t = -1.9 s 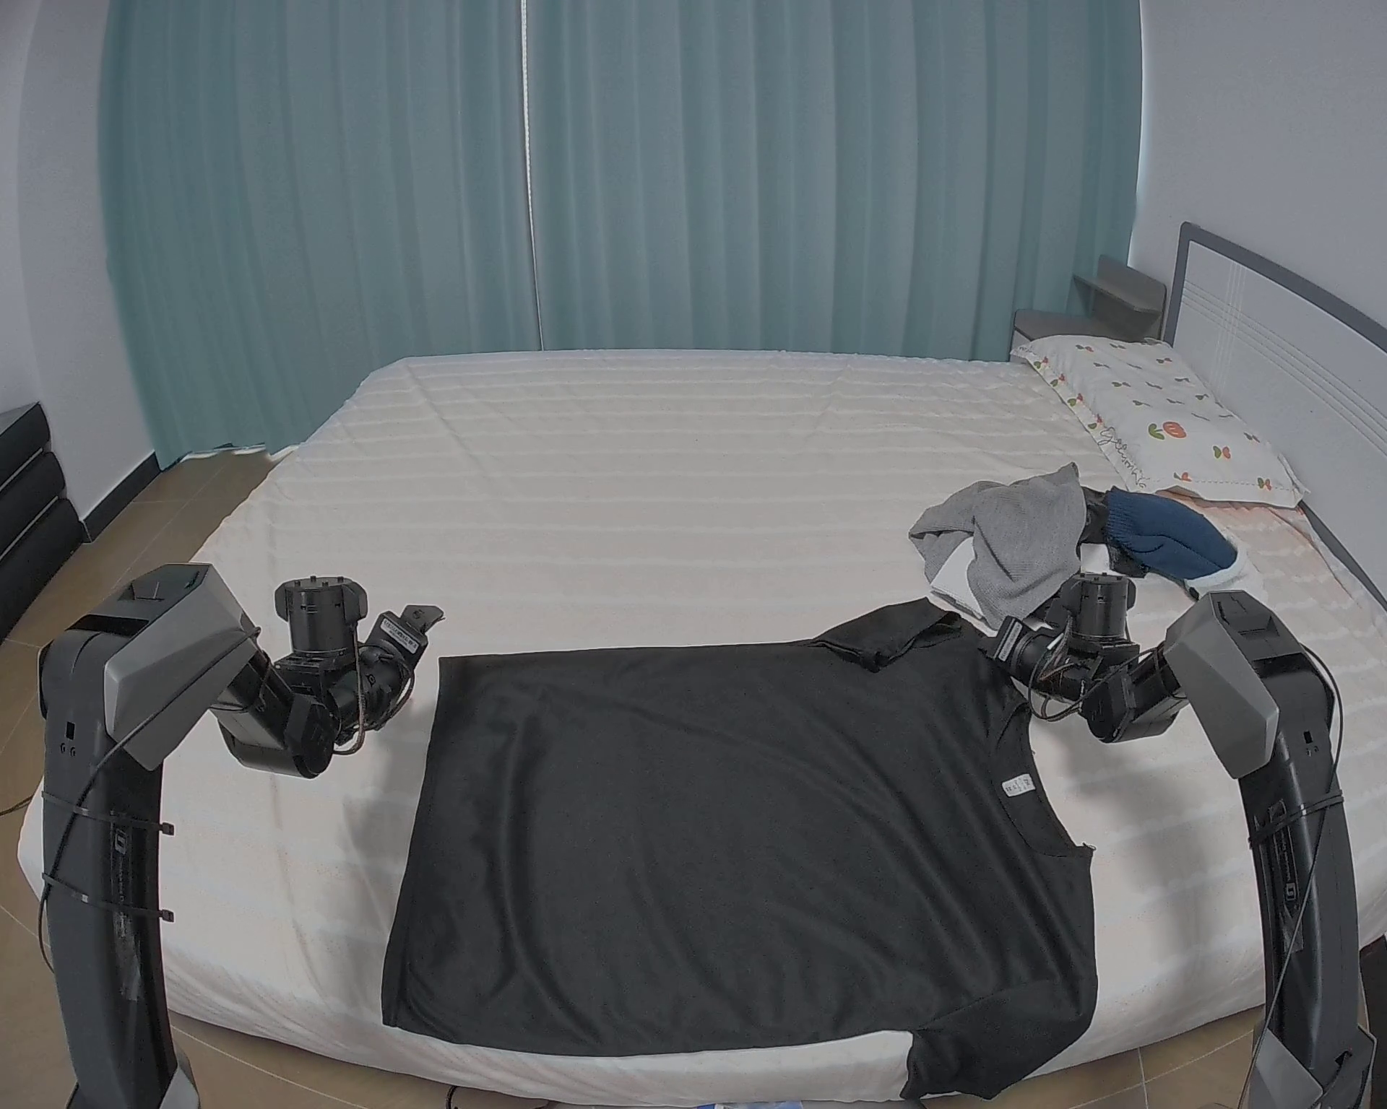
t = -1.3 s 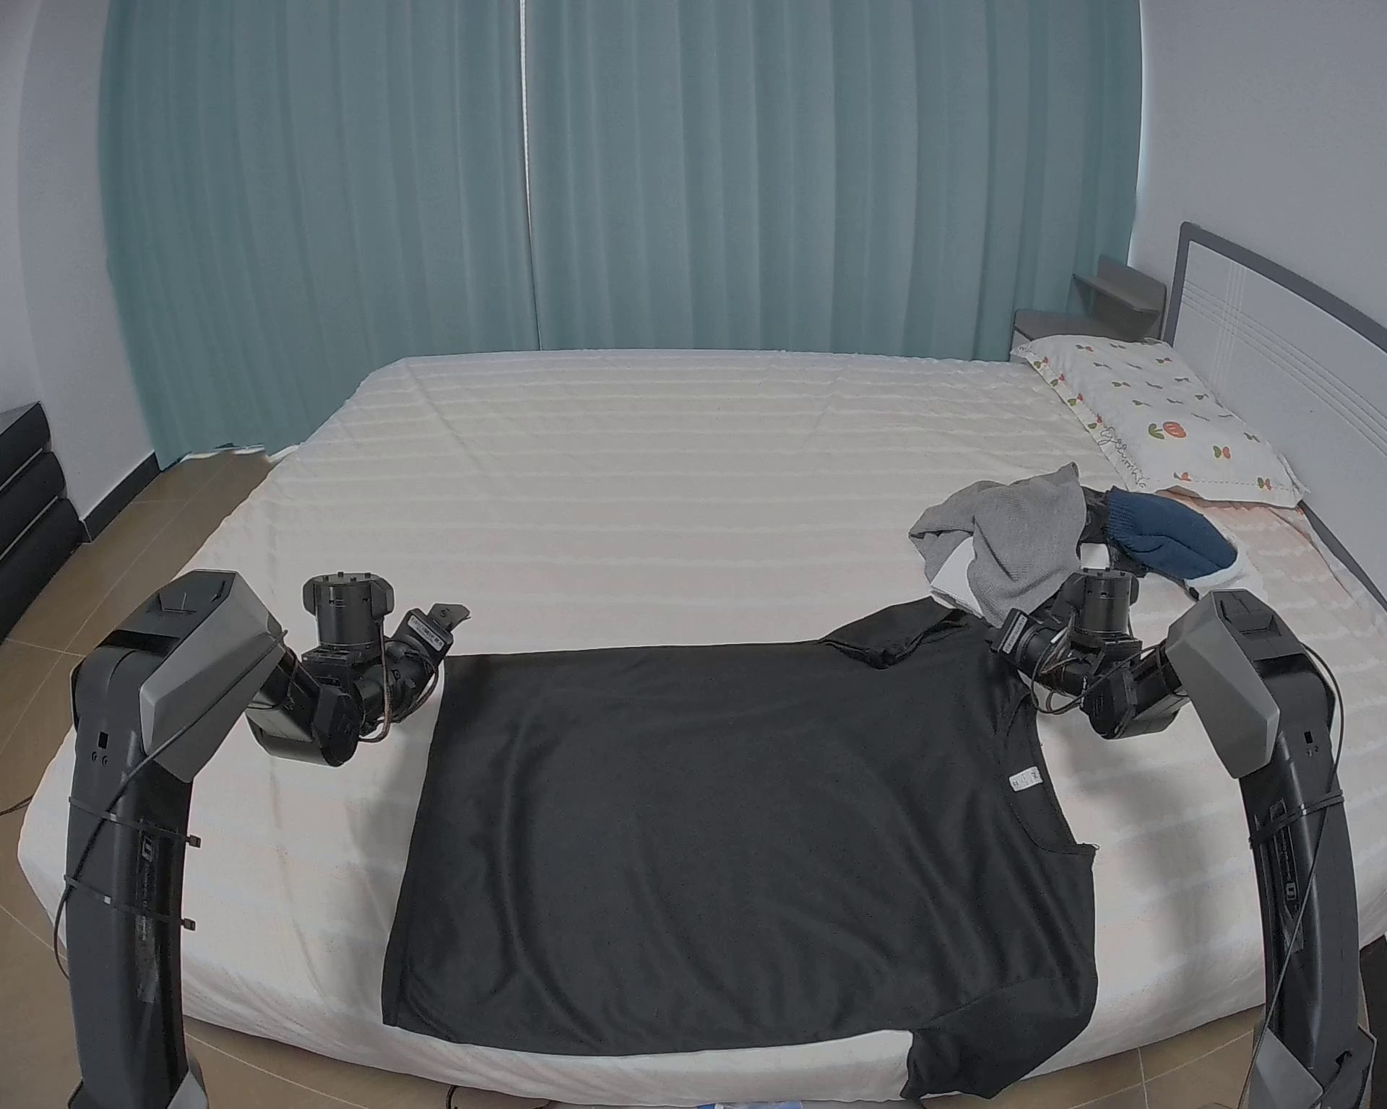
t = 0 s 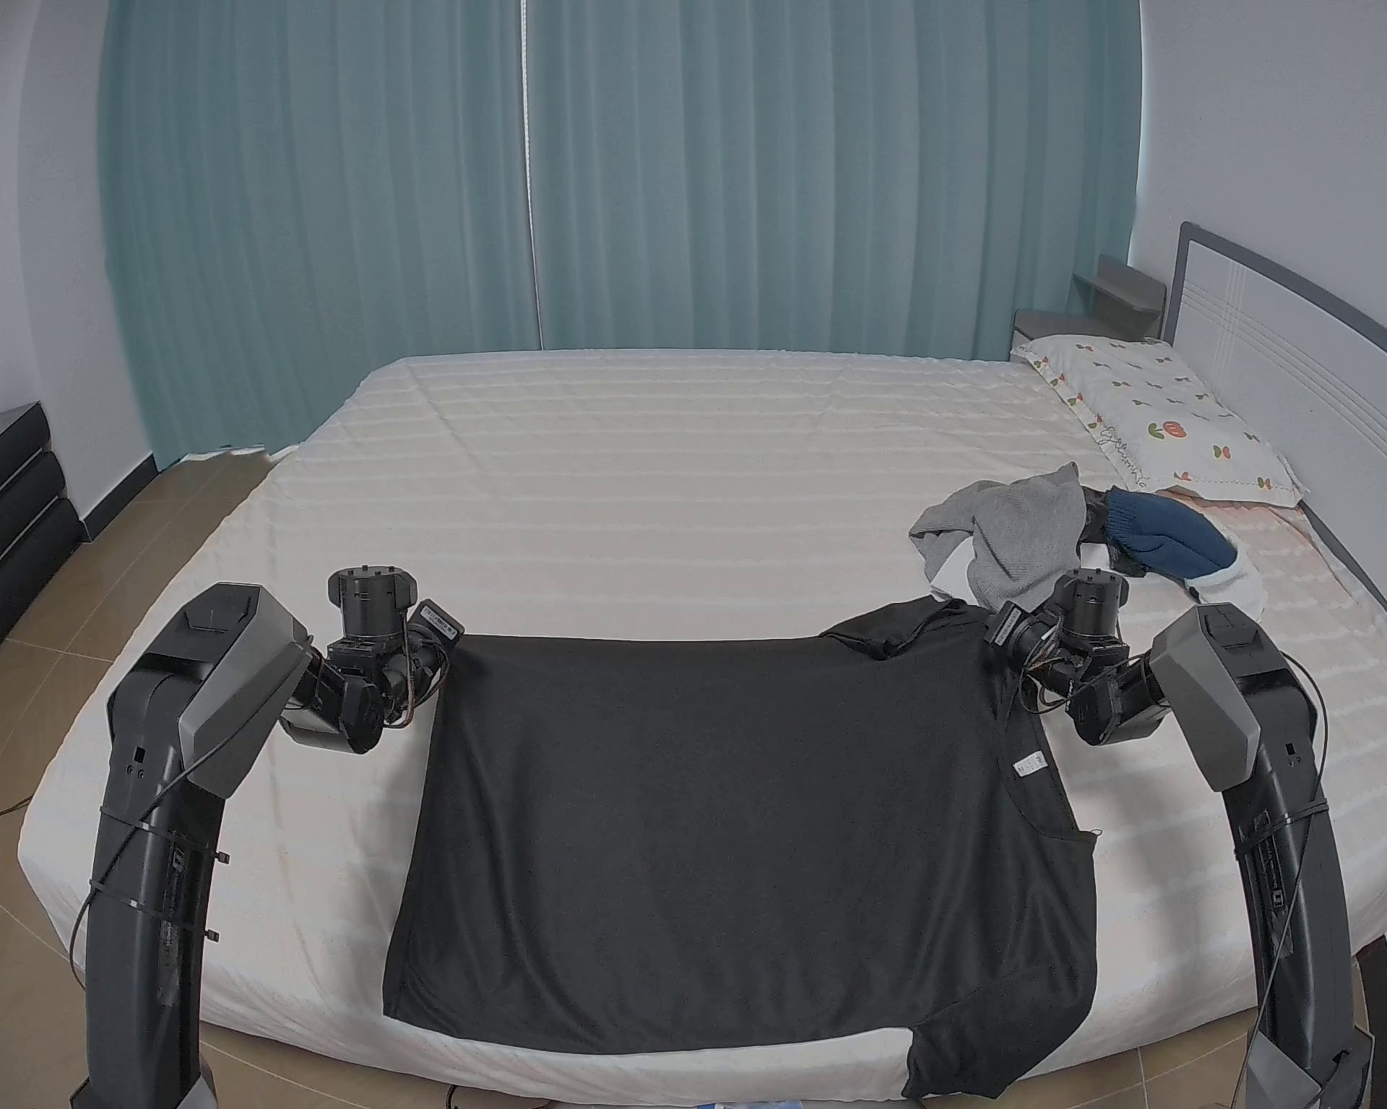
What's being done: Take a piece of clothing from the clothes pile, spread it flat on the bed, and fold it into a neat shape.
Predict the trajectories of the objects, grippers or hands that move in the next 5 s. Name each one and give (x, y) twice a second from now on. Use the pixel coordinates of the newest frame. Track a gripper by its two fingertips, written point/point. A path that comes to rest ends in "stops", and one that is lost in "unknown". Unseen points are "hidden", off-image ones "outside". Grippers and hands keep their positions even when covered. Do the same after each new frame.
robot's left gripper: (440, 637)/(442, 633) (443, 637)/(445, 634) (425, 674)/(469, 612) (428, 689)/(469, 625) (426, 687)/(467, 623) (426, 685)/(467, 621) (426, 685)/(467, 621) (426, 686)/(467, 622) (406, 679)/(446, 609) (396, 704)/(439, 628) (394, 847)/(451, 772)
robot's right gripper: (999, 611)/(1002, 613) (989, 616)/(991, 618) (964, 583)/(1017, 618) (913, 540)/(968, 589) (861, 588)/(918, 640) (855, 584)/(908, 635) (862, 507)/(906, 552) (870, 564)/(918, 604) (890, 553)/(941, 599) (946, 633)/(1001, 678) (1016, 755)/(1070, 801)

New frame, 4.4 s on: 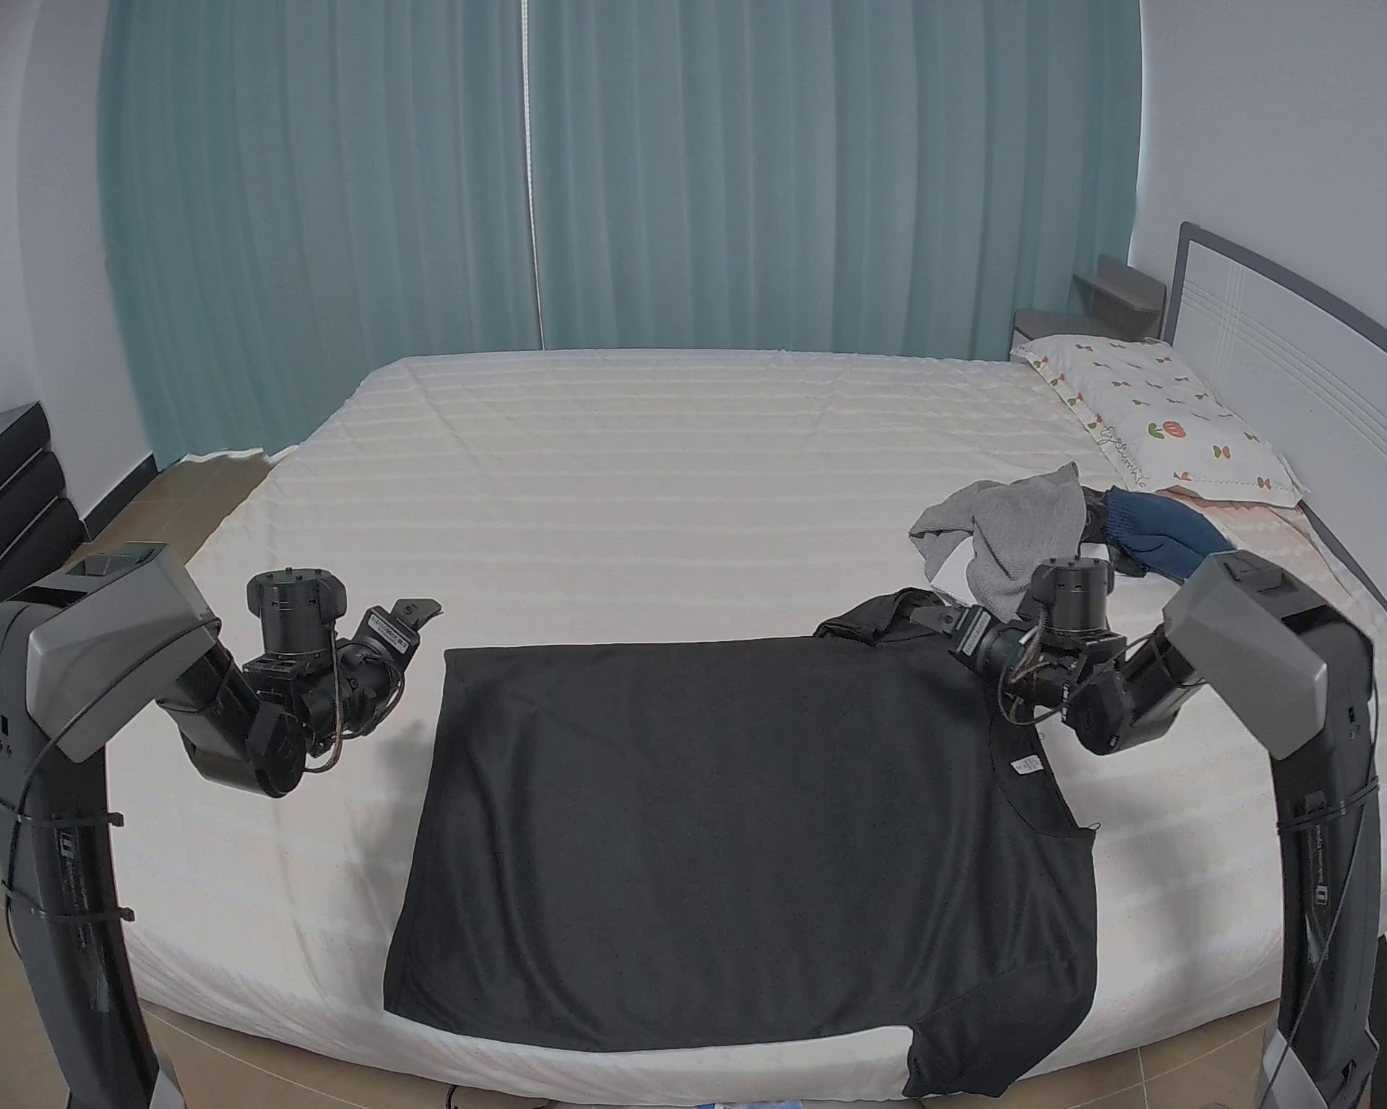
black T-shirt: (750, 838) (750, 823) (746, 762) (746, 752) stops
robot's left gripper: (394, 690)/(436, 615) (398, 806)/(451, 729) (396, 893)/(457, 823) (399, 892)/(463, 830) (420, 892)/(425, 888) (394, 900)/(398, 897) (393, 901)/(402, 894) (392, 916)/(458, 865) (398, 891)/(467, 850) (424, 900)/(428, 898) (415, 891)/(419, 889)
robot's right gripper: (930, 612)/(985, 657) (1004, 730)/(1060, 776) (1036, 780)/(1082, 831) (1038, 782)/(1082, 834) (1037, 786)/(1082, 837) (1036, 795)/(1082, 845) (1035, 801)/(1081, 851) stops

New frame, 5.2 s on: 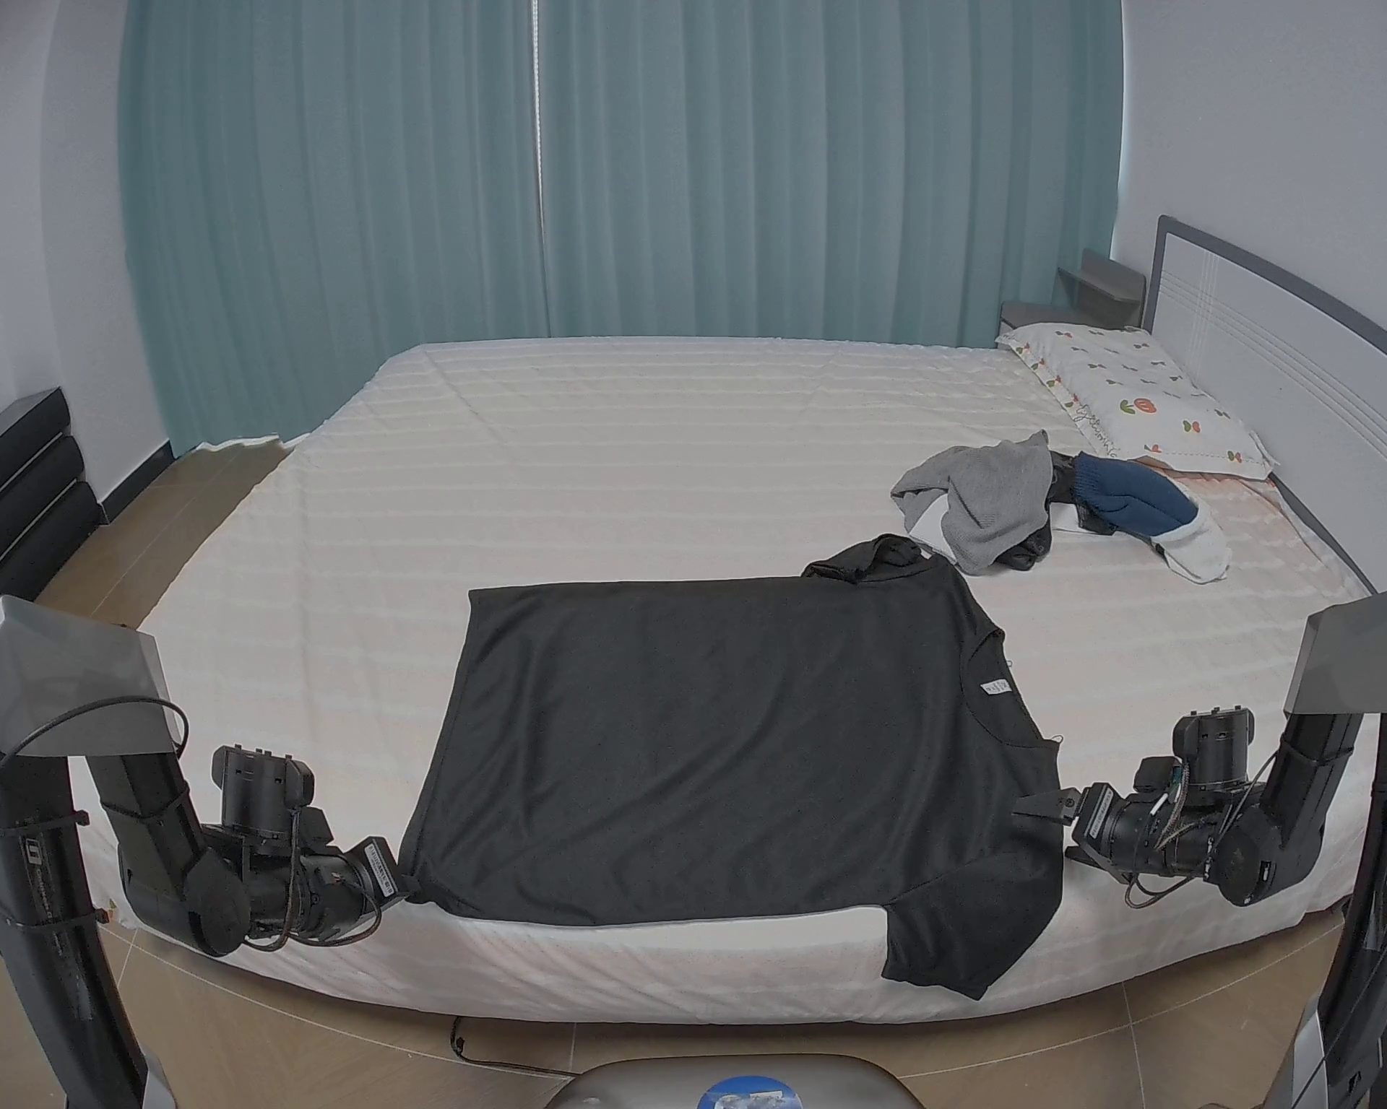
black T-shirt: (741, 752) (740, 748) (738, 745) (737, 743) (737, 743) (737, 743) (737, 743) (741, 747) (744, 758) (747, 769) (750, 780)
robot's left gripper: (414, 888)/(418, 886) (413, 887)/(417, 885) (413, 887)/(417, 885) (413, 887)/(417, 884) (413, 886)/(417, 883) (413, 886)/(417, 883) (413, 886)/(417, 883) (413, 888)/(417, 885) (408, 899)/(412, 897) (400, 922)/(405, 920) (386, 946)/(390, 945)
robot's right gripper: (1020, 795)/(1069, 838) (1032, 772)/(1035, 774) (1018, 732)/(1020, 734) (1003, 713)/(1051, 755) (1026, 790)/(1073, 812) (1006, 826)/(1055, 842) (1015, 837)/(1029, 841) (1062, 871)/(1064, 871) (1083, 900)/(1086, 900) (1096, 919)/(1099, 920) (1099, 946)/(1101, 946)

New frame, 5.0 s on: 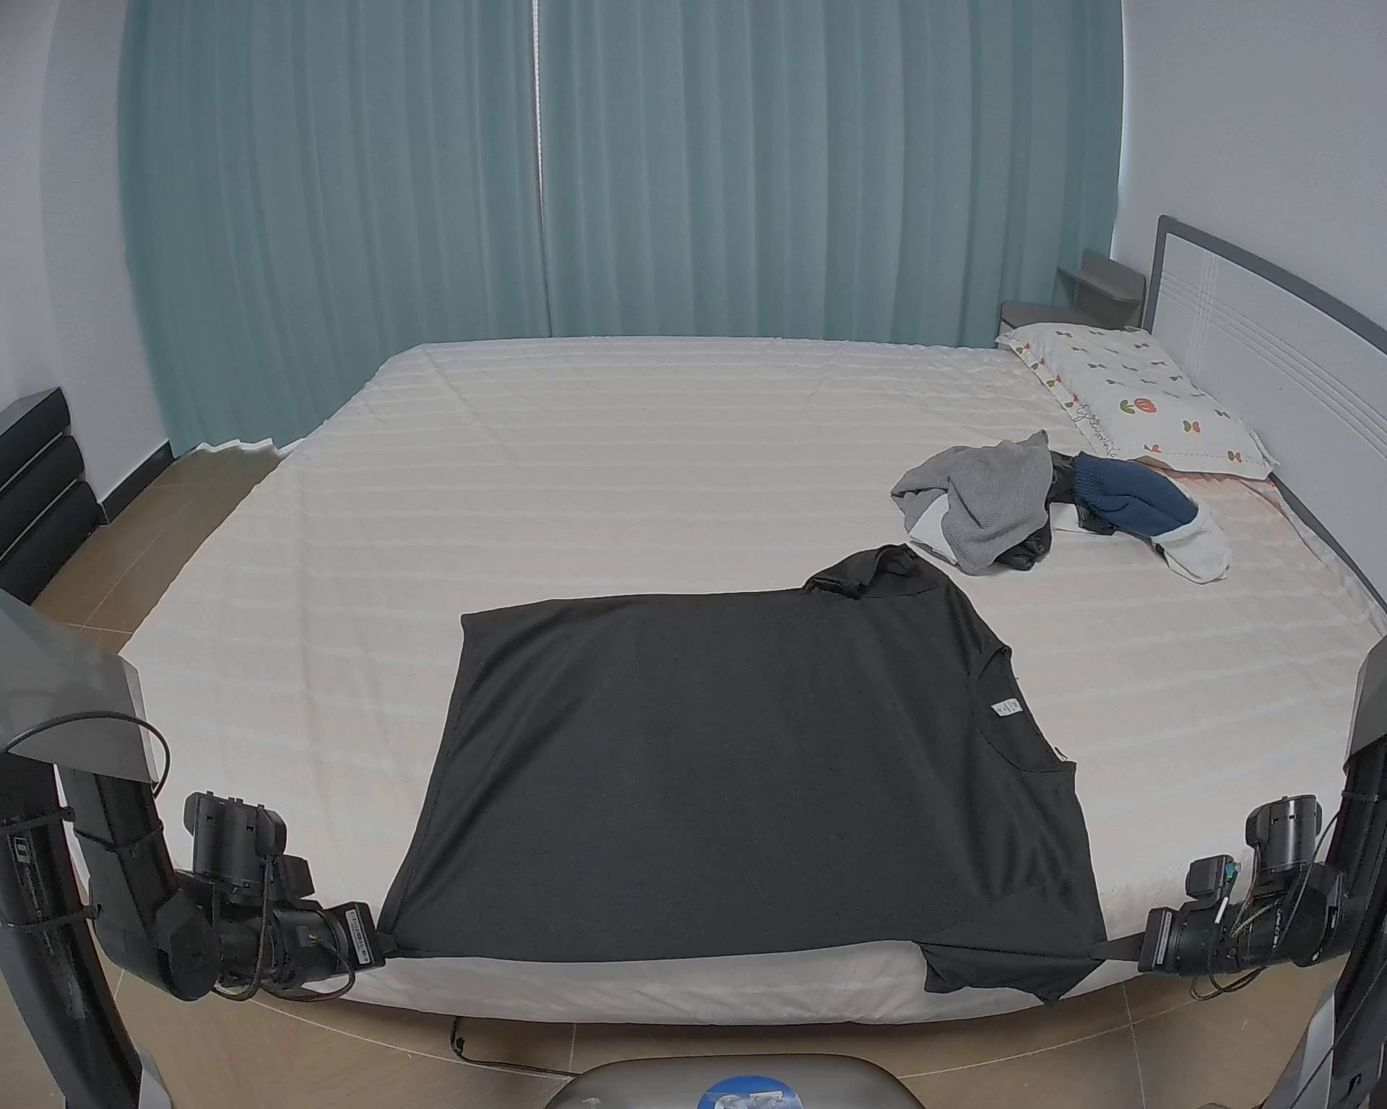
black T-shirt: (750, 780) (748, 800) (749, 817) (747, 800) (742, 770) (740, 761) stops
robot's left gripper: (386, 946)/(390, 945) (368, 968)/(372, 968) (359, 988)/(364, 988) (352, 909)/(357, 908) (353, 814)/(357, 812) (351, 802)/(355, 799) (370, 791)/(374, 788) (391, 774)/(395, 771) (410, 780)/(414, 778) (379, 803)/(445, 756) (357, 801)/(414, 739)
robot's right gripper: (1099, 946)/(1101, 946) (1108, 959)/(1111, 959) (1120, 971)/(1123, 971) (1130, 897)/(1132, 898) (1109, 791)/(1112, 792) (1106, 770)/(1109, 771) (1087, 752)/(1090, 753) (1064, 748)/(1066, 750) (1046, 753)/(1048, 754) (1019, 733)/(1068, 761) (1041, 725)/(1085, 783)

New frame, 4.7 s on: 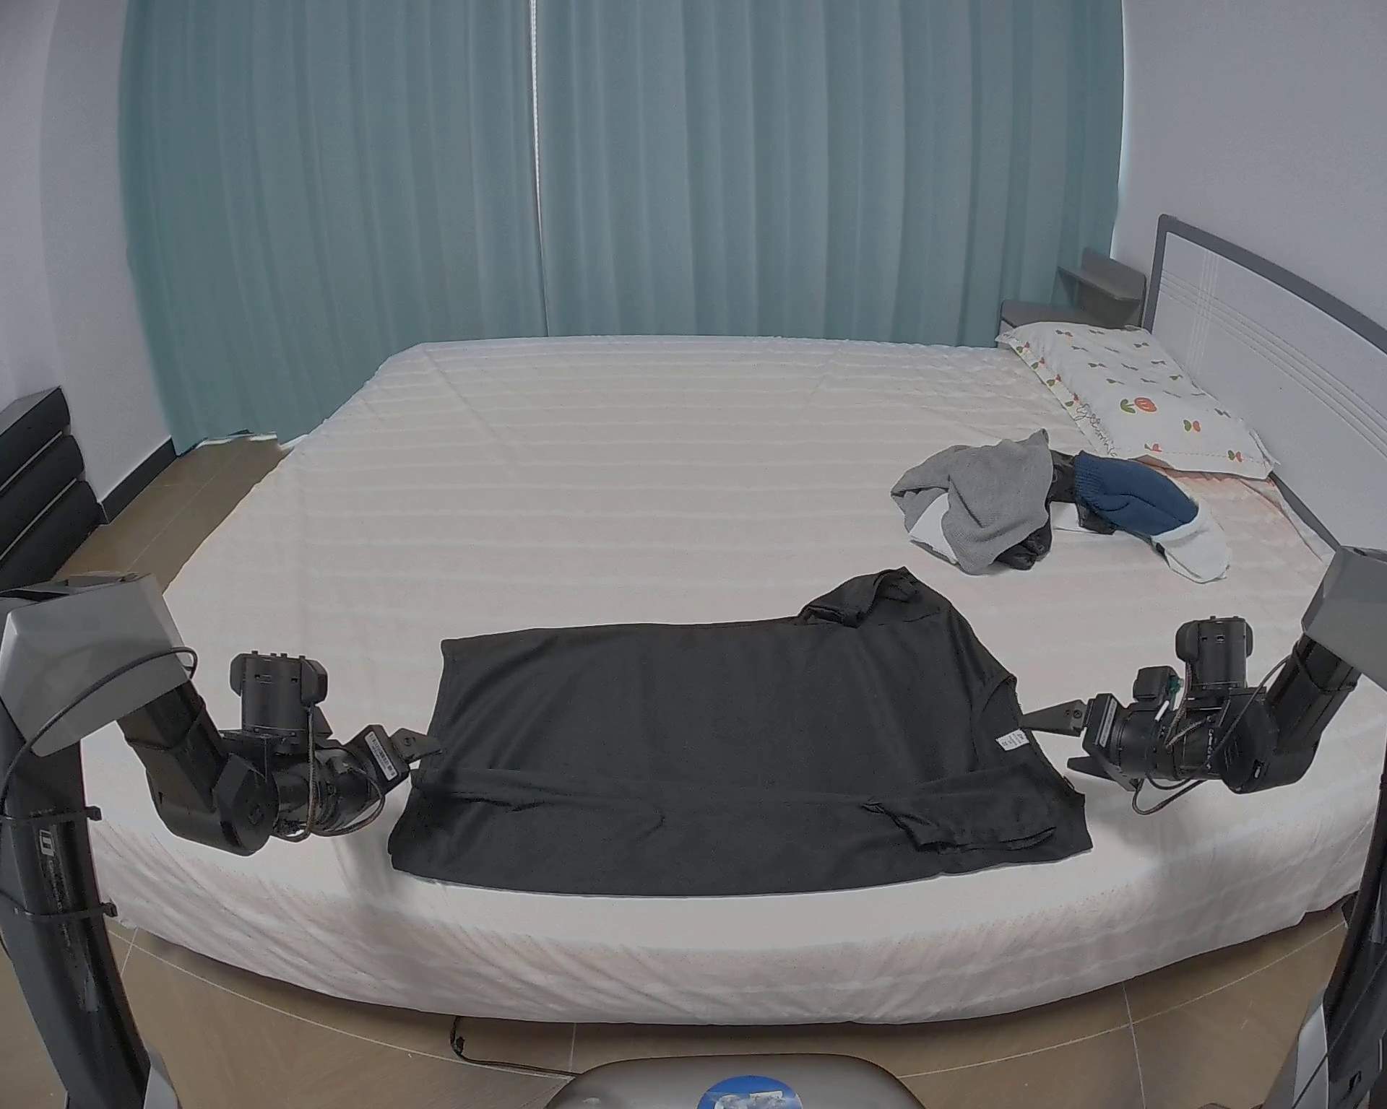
robot's left gripper: (367, 797)/(431, 746) (361, 816)/(412, 746) (368, 838)/(420, 769) stops
robot's right gripper: (1030, 710)/(1075, 753) (1042, 749)/(1088, 811) (1003, 778)/(1053, 846) (994, 775)/(1045, 842) (996, 768)/(1043, 830) (1024, 804)/(1026, 807) (1033, 806)/(1036, 810) (1025, 754)/(1075, 820) (969, 711)/(1026, 776) (957, 772)/(1017, 825) (945, 746)/(1006, 800)

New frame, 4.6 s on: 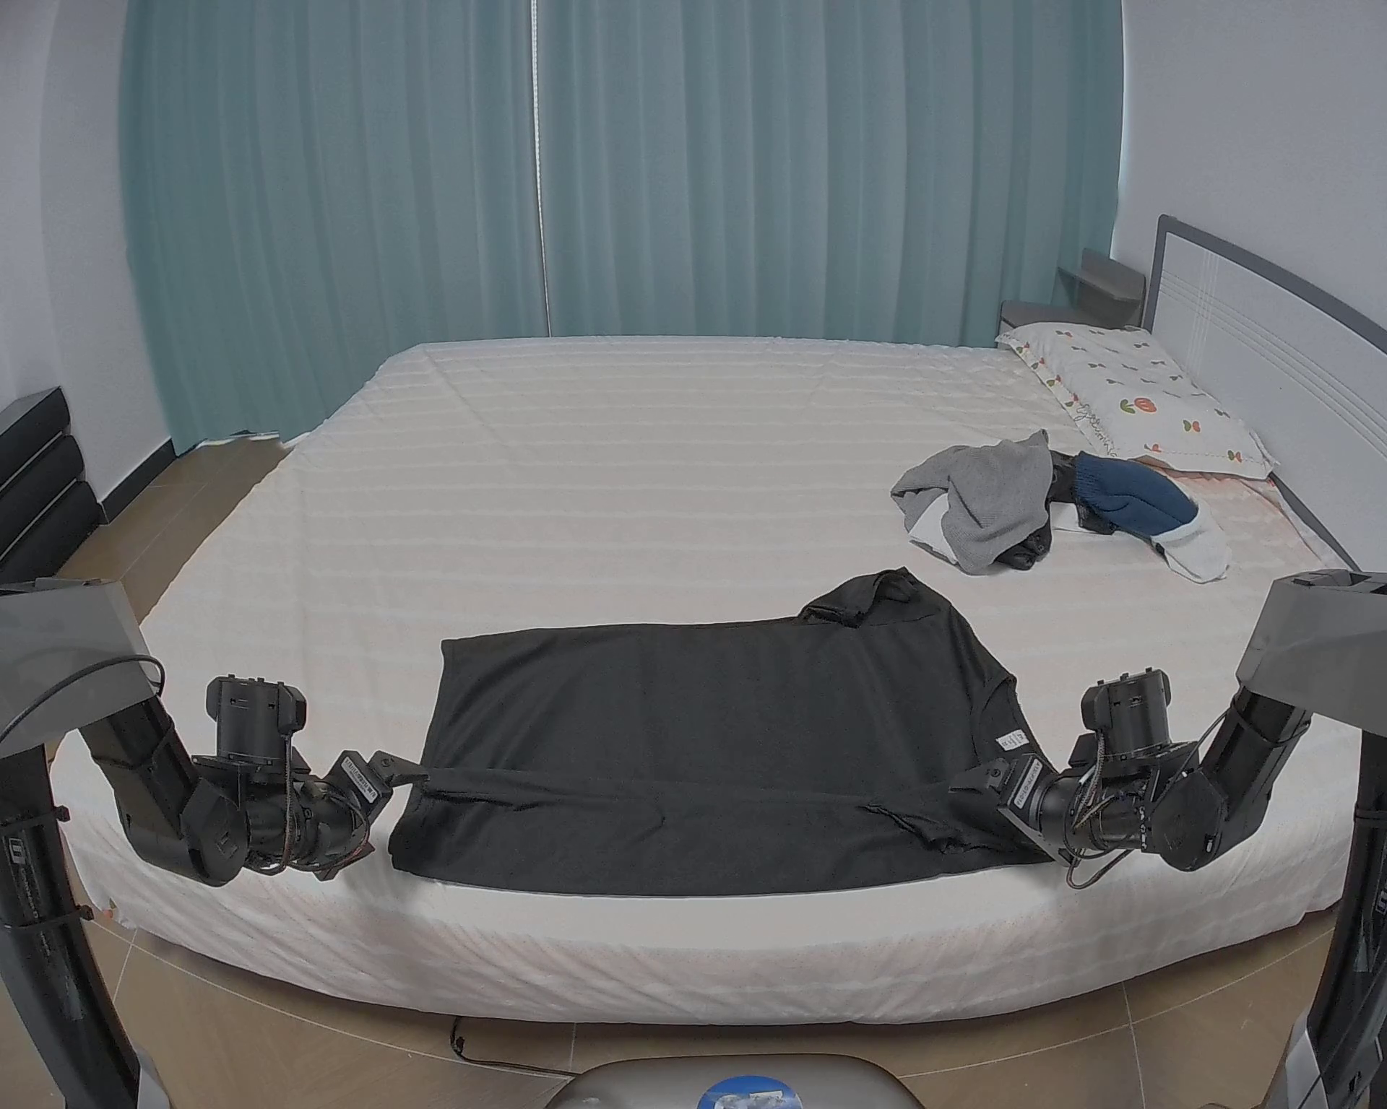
black T-shirt: (739, 756) (739, 756) (739, 756) (739, 757) (741, 782) (741, 814) (741, 817) (734, 819) (716, 832) (721, 851) (739, 851)
robot's left gripper: (371, 845)/(422, 776) (371, 845)/(422, 776) (371, 845)/(422, 776) (369, 841)/(420, 772) (362, 830)/(411, 758) (363, 823)/(410, 748) (364, 816)/(409, 740) (364, 815)/(409, 739) (352, 810)/(394, 733) (350, 810)/(392, 732) (353, 785)/(395, 707)
robot's right gripper: (958, 777)/(1018, 829) (931, 744)/(994, 797) (879, 771)/(943, 824) (903, 738)/(964, 797) (968, 688)/(1016, 758) stops

